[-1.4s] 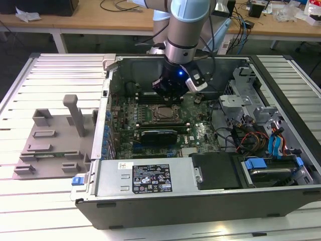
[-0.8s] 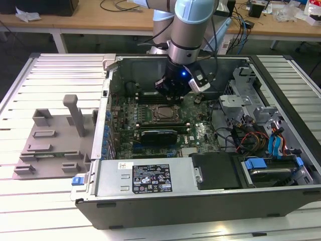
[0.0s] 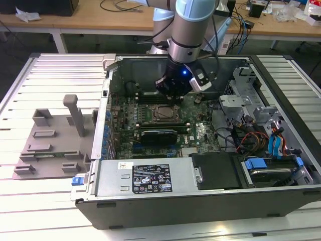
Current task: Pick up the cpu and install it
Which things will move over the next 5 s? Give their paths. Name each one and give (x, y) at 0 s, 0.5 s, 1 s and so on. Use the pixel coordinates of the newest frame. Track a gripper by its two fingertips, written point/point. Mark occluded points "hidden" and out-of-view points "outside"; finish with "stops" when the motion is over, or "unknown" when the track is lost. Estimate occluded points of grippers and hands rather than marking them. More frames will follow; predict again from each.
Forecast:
gripper: (172, 103)/(171, 103) (172, 105)/(172, 105) (172, 107)/(172, 107) (172, 109)/(172, 109) (173, 111)/(173, 111) (173, 110)/(173, 110) (174, 109)/(173, 109) (174, 108)/(174, 108) (174, 107)/(174, 107) (174, 105)/(174, 105) (174, 104)/(174, 104)

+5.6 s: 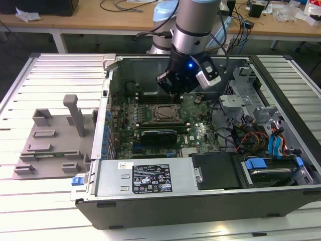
gripper: (175, 101)/(175, 101) (175, 99)/(175, 99) (175, 97)/(175, 97) (176, 95)/(176, 95) (176, 92)/(176, 92) (177, 89)/(177, 89) (177, 86)/(177, 86) stops

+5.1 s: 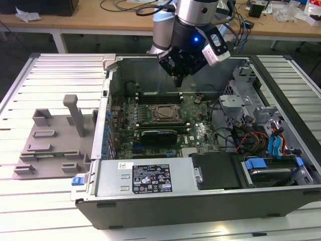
gripper: (178, 86)/(177, 86) (178, 89)/(178, 89) (179, 92)/(178, 92) (179, 94)/(179, 94) (179, 98)/(179, 98) (176, 104)/(176, 104) (176, 108)/(175, 108) (174, 112)/(174, 112) (165, 114)/(165, 114) (159, 117)/(159, 117) (159, 119)/(159, 119)

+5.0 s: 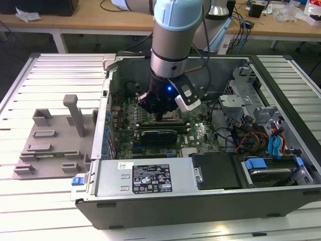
gripper: (159, 119)/(159, 119) (159, 120)/(159, 120) (159, 121)/(158, 121) (157, 121)/(157, 121) (152, 122)/(151, 122) (150, 122)/(150, 122) (150, 121)/(150, 121) (150, 121)/(150, 121) (152, 119)/(152, 119) (157, 119)/(157, 119) (161, 119)/(161, 119)

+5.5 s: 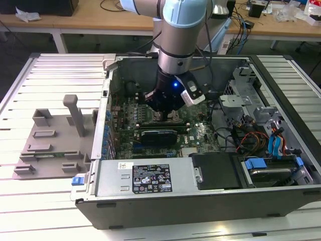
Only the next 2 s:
gripper: (164, 118)/(164, 118) (165, 116)/(164, 116) (165, 115)/(164, 115) (165, 111)/(165, 111) (165, 104)/(165, 104)

